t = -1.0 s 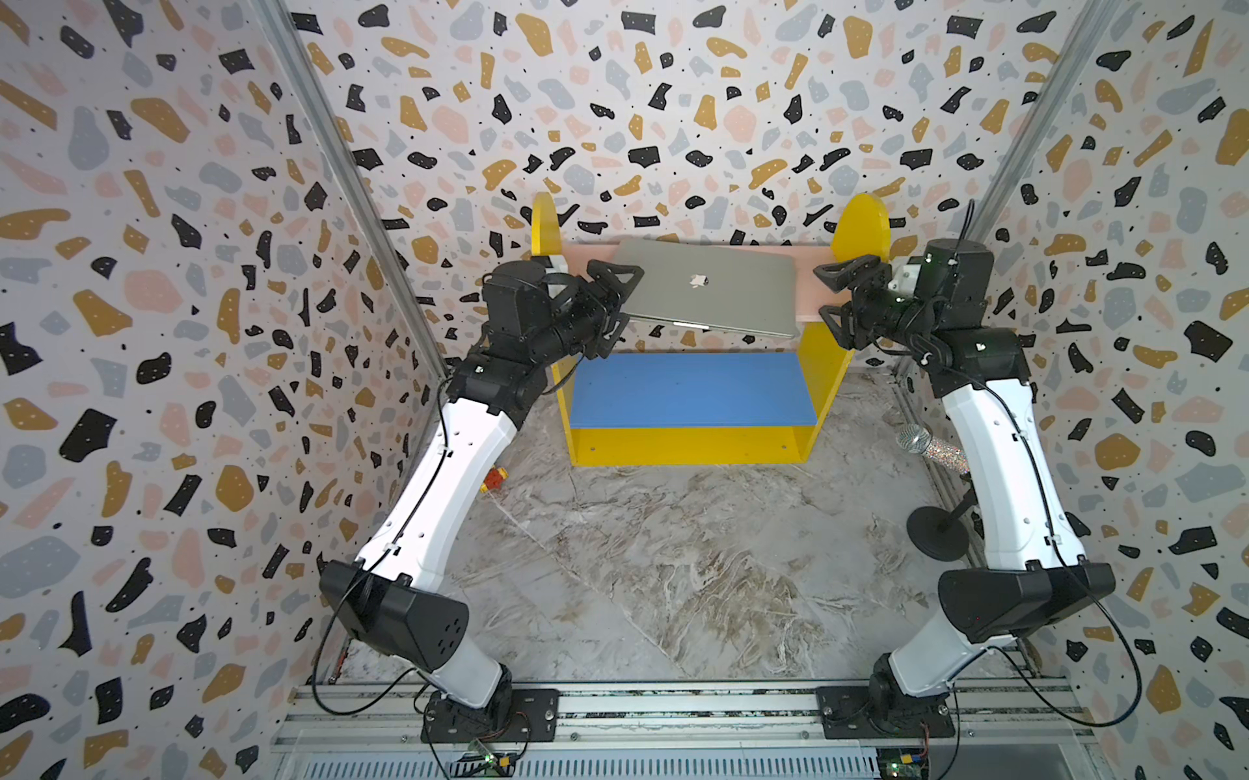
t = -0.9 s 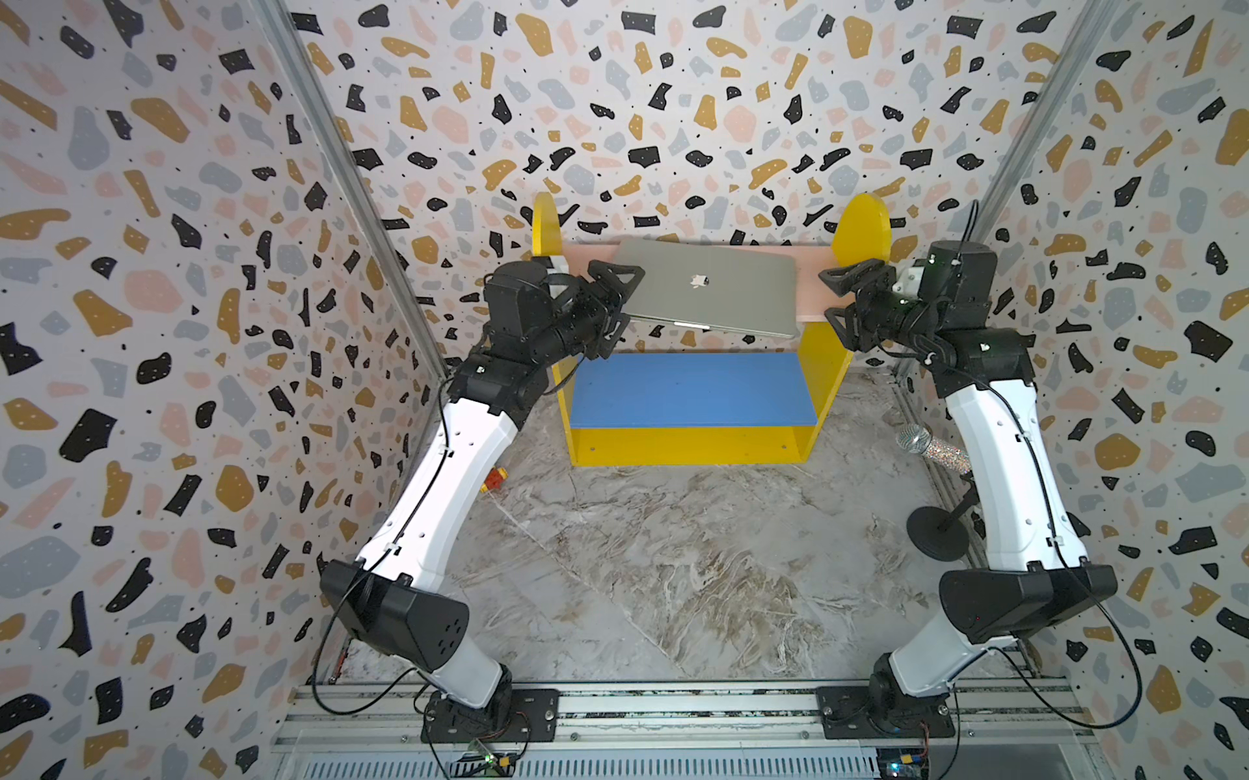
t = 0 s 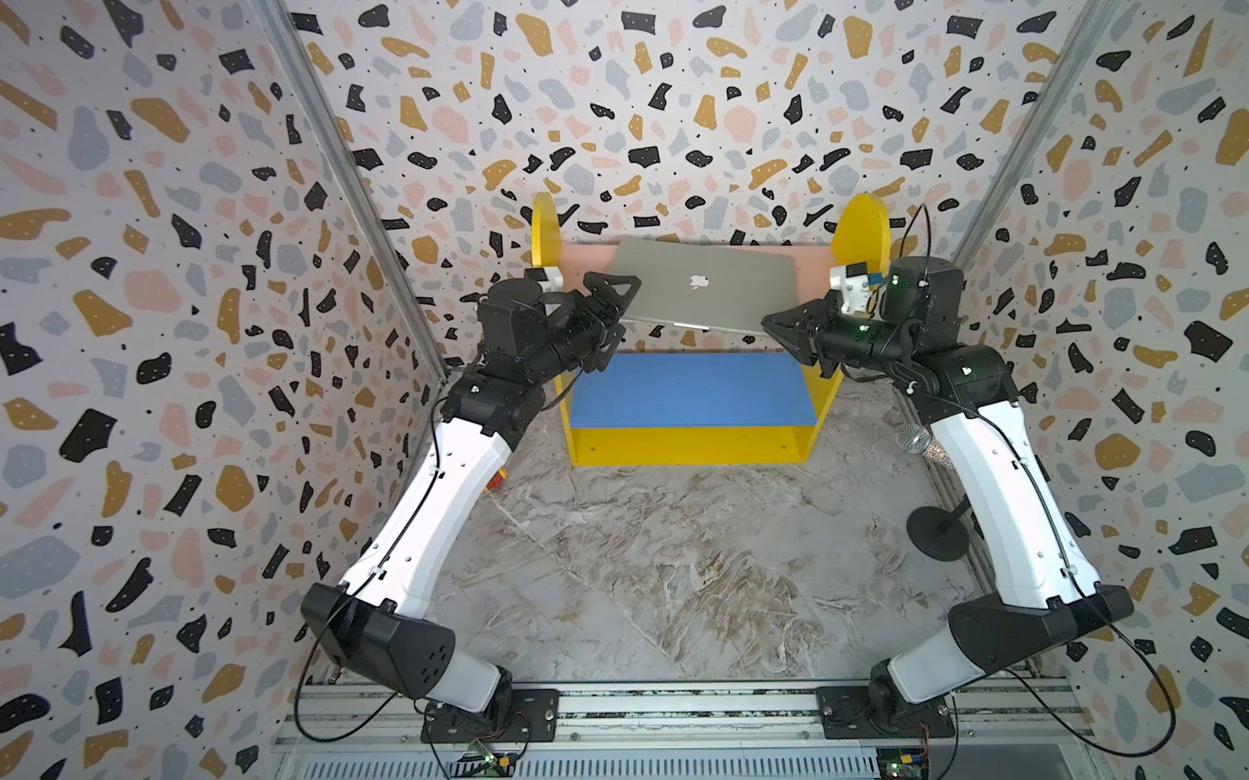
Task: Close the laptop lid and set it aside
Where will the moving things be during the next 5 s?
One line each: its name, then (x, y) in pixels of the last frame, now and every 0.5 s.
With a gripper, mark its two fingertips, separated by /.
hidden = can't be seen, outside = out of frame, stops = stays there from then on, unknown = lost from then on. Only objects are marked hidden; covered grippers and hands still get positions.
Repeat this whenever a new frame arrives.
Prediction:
robot's left gripper: (623, 324)/(639, 281) (612, 321)/(628, 278) (609, 321)/(624, 278) (609, 321)/(624, 278) (609, 321)/(624, 278) (611, 321)/(627, 277) (611, 316)/(628, 270) (598, 323)/(624, 286) (564, 388)/(608, 377) (515, 463)/(567, 456) (482, 482)/(537, 473)
robot's right gripper: (766, 319)/(768, 324) (749, 334)/(751, 338) (767, 327)/(769, 331) (767, 320)/(769, 323) (768, 316)/(770, 320) (767, 317)/(769, 321) (768, 320)/(772, 328) (785, 329)/(800, 349) (799, 414)/(841, 413) (827, 472)/(883, 469) (838, 492)/(893, 496)

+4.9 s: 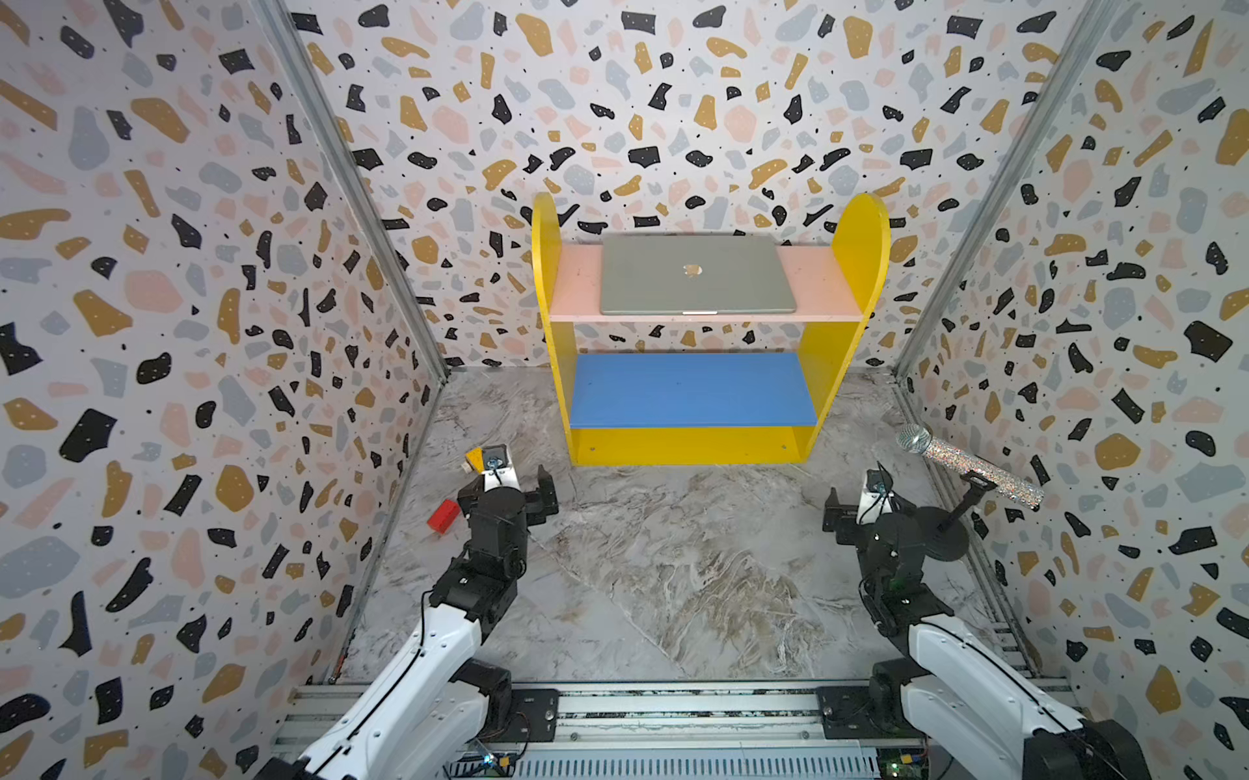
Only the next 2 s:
robot's left gripper: (483, 476)/(539, 467) (477, 506)/(528, 499) (498, 491)/(547, 491) stops

